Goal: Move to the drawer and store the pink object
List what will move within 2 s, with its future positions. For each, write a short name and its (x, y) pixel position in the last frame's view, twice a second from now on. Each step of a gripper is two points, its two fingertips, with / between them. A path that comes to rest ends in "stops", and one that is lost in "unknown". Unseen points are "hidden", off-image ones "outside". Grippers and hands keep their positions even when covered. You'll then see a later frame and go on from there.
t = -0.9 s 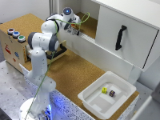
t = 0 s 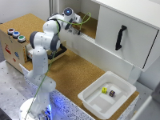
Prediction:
pink block: (74, 23) (72, 21) (69, 20) hidden (61, 30)
gripper: (75, 21)/(72, 20) (73, 20)/(69, 19) (69, 20)/(66, 19) (67, 22)/(63, 22) (66, 27)/(62, 27)

